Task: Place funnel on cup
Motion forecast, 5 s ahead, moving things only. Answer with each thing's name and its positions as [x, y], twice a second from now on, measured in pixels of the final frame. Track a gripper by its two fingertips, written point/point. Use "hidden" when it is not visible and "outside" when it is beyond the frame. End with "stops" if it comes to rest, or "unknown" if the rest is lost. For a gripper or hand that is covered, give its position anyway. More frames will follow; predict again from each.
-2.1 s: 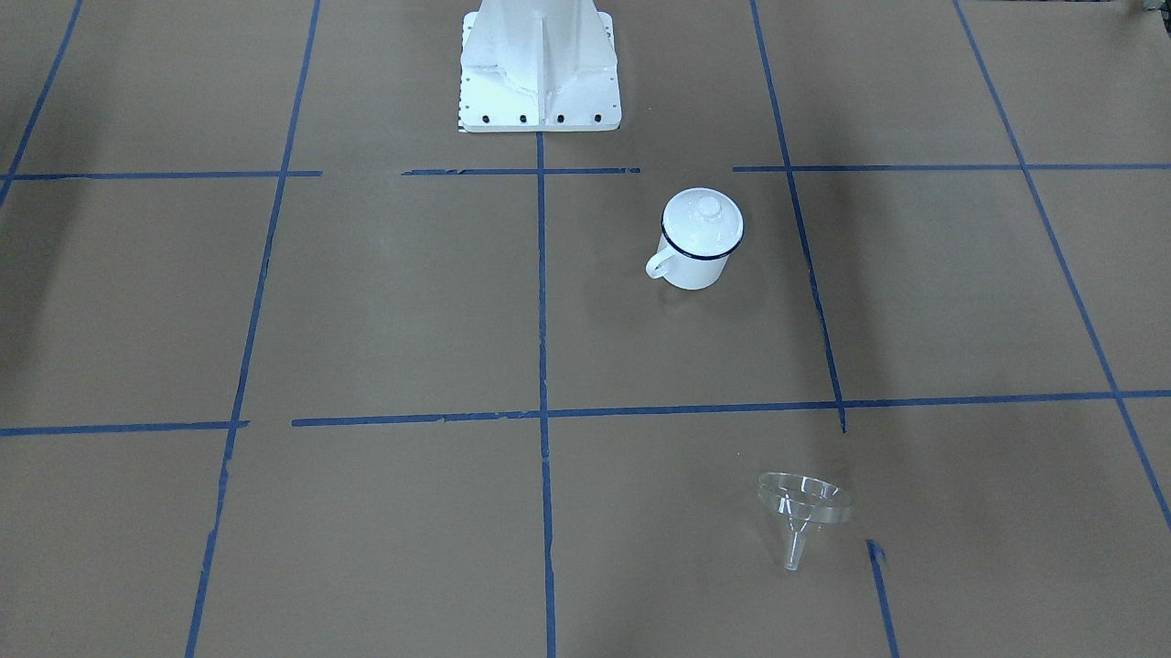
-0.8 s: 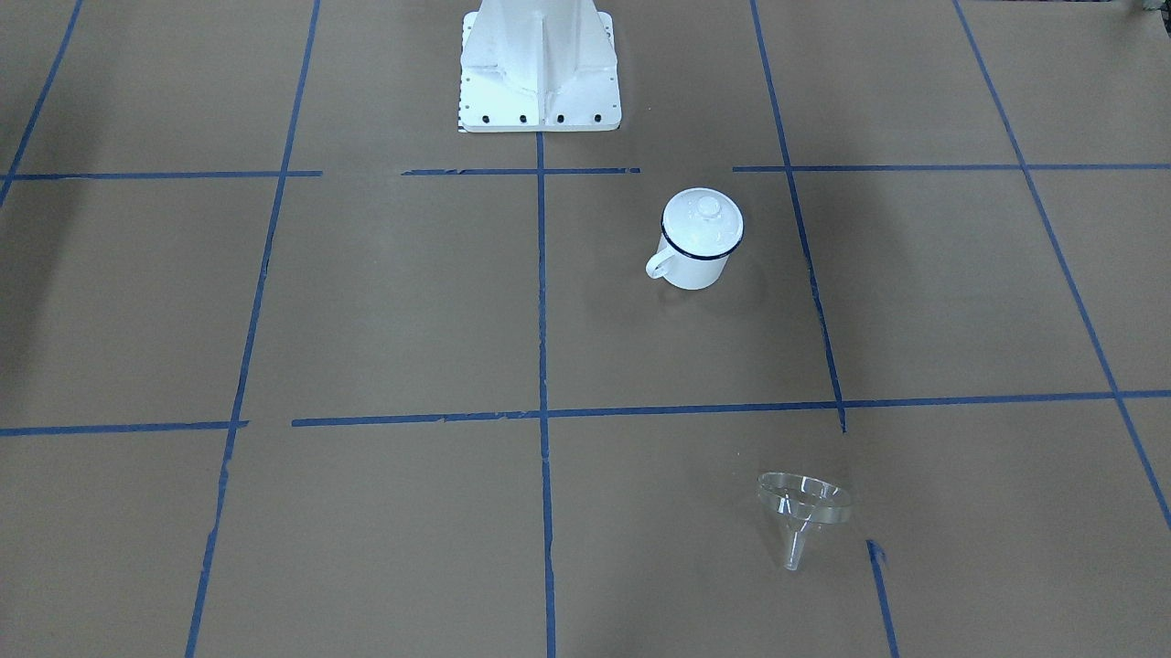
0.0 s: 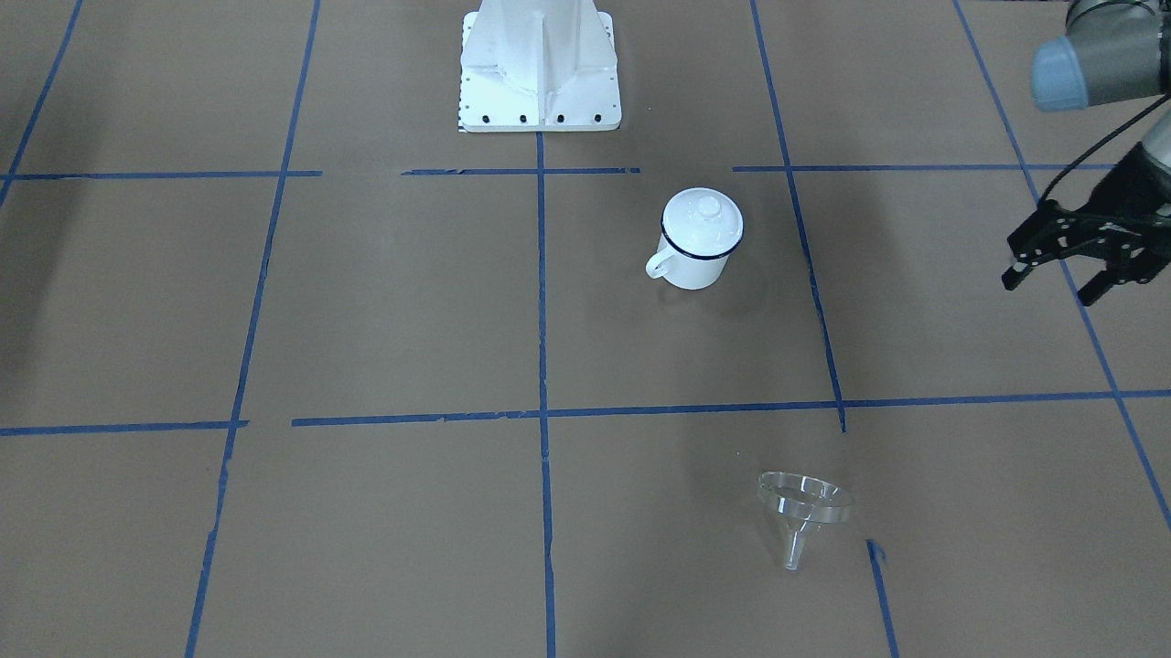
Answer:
white round lid with knob: [703, 219] [703, 219] [703, 219] [702, 220] [702, 221] [701, 222] [706, 221] [736, 212] [767, 202] [793, 195] [778, 208]
robot's left gripper: [1089, 301]/[1016, 285] [868, 240]/[808, 236] [731, 182]/[671, 189] [733, 190]/[671, 197] [738, 203]/[677, 209] [734, 205]/[677, 211] [718, 211]/[695, 213] [733, 211]/[709, 213] [804, 175]/[778, 173] [809, 183]/[786, 181] [784, 207]/[763, 206]

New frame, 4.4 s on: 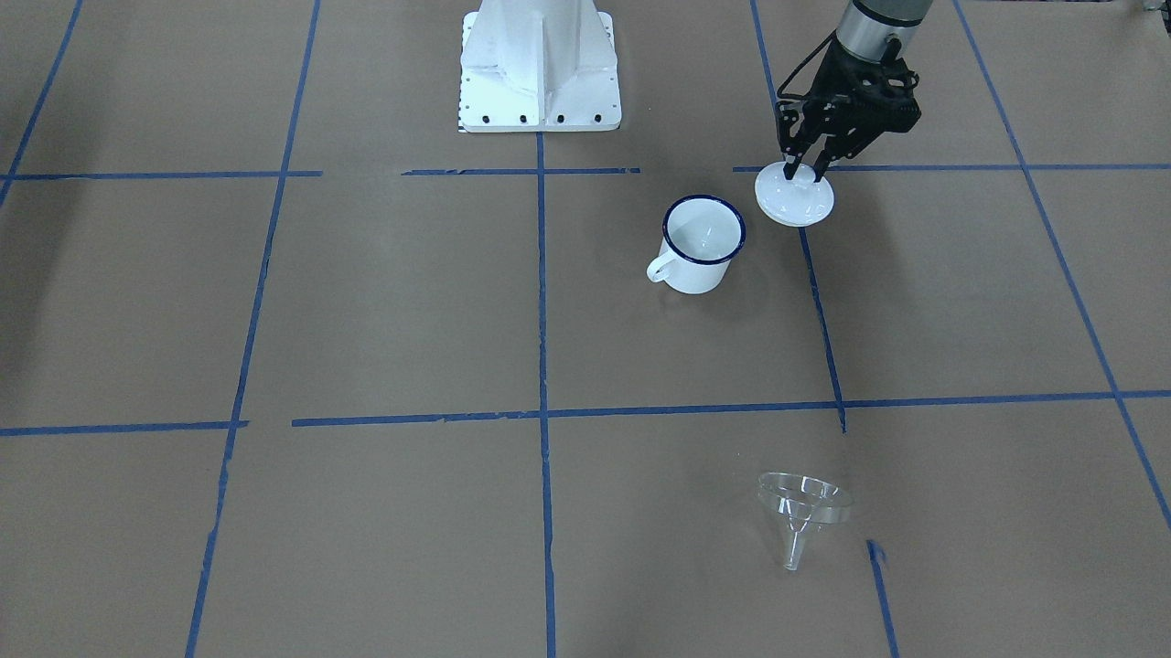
white round lid with knob: [794, 194] [780, 207] [766, 219] [763, 221] hidden hidden hidden [763, 221] stops
clear funnel: [801, 508] [801, 508] [801, 508] [801, 508] [801, 508] [801, 508] [801, 508] [801, 508] [801, 508] [803, 520] [805, 532]
robot's left gripper: [813, 181]/[789, 179] [786, 205]/[764, 205] [780, 209]/[759, 209] [788, 208]/[752, 207] [802, 202]/[745, 199] [772, 245]/[727, 252] [745, 364]/[731, 382] [783, 442]/[784, 471] [804, 490]/[809, 524] [817, 514]/[824, 545] [822, 539]/[822, 539]

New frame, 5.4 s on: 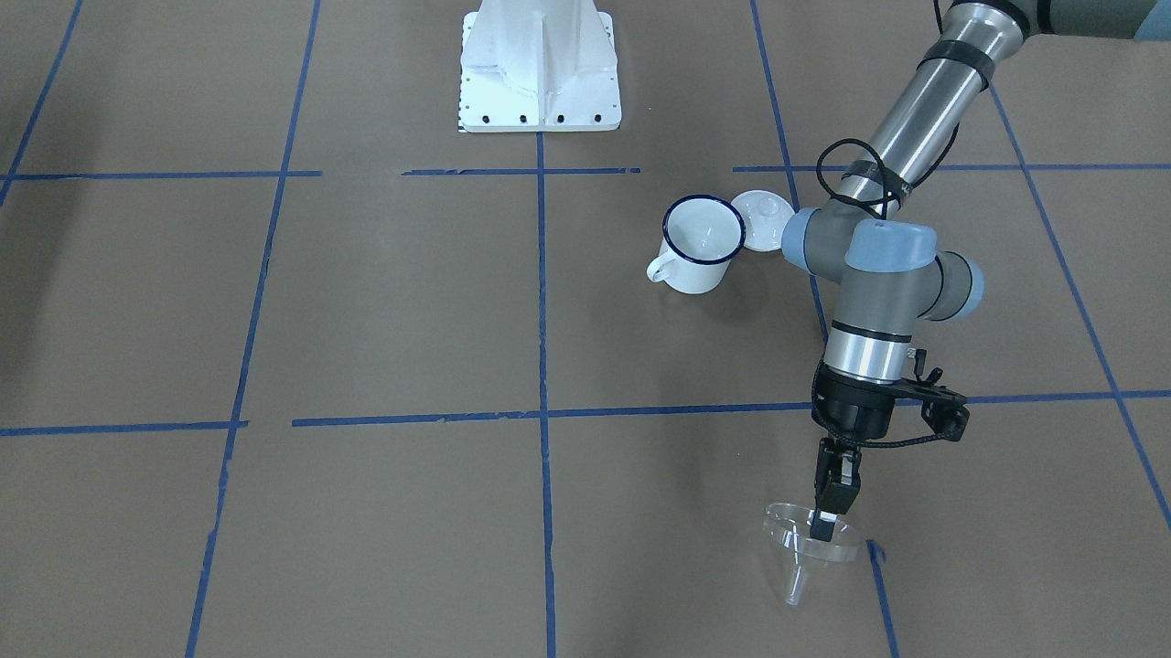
clear funnel: [807, 543] [807, 543] [809, 544] [816, 547] [822, 550] [788, 516] [770, 383] [761, 224] [726, 202] [704, 195] [703, 212]
robot's left gripper: [821, 538]/[821, 538] [820, 520]/[822, 545] [824, 524]/[826, 555] [826, 547]/[827, 568] [831, 567]/[831, 569] [801, 546]/[801, 547] [738, 411]/[737, 413] [716, 233]/[714, 234] [673, 179]/[670, 180] [660, 200]/[657, 201] [664, 223]/[661, 224]

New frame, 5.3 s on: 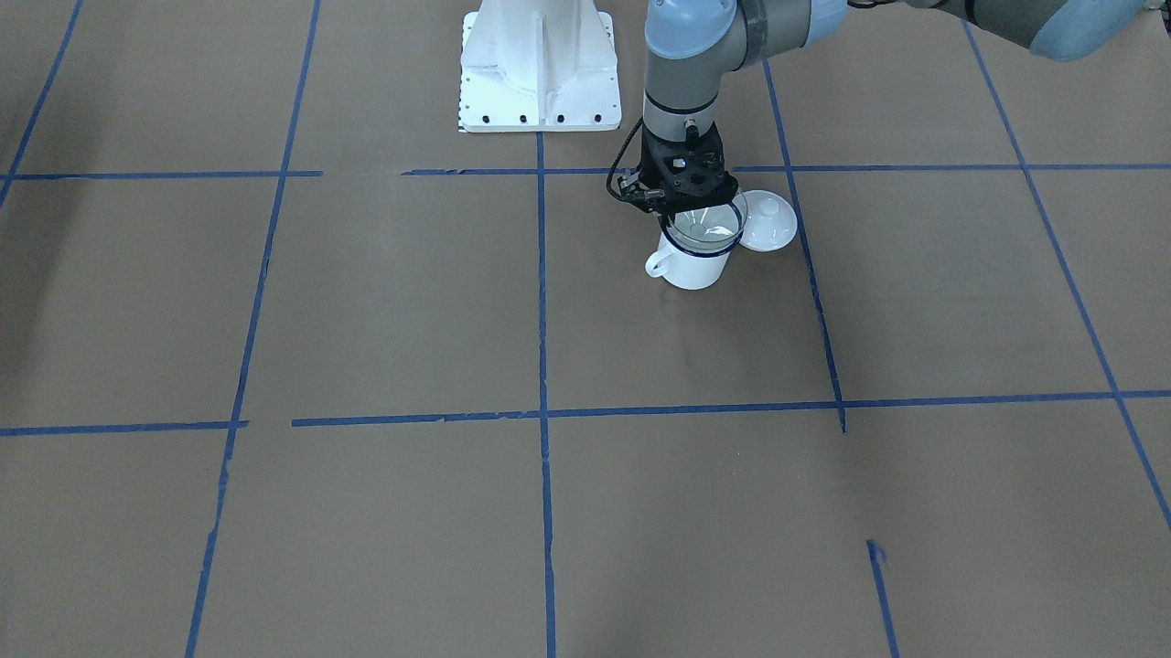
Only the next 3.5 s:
robot's left gripper: [668, 225]/[665, 225] [675, 223]/[660, 226] [738, 215]/[669, 219] [974, 253]/[897, 238] outside outside outside outside

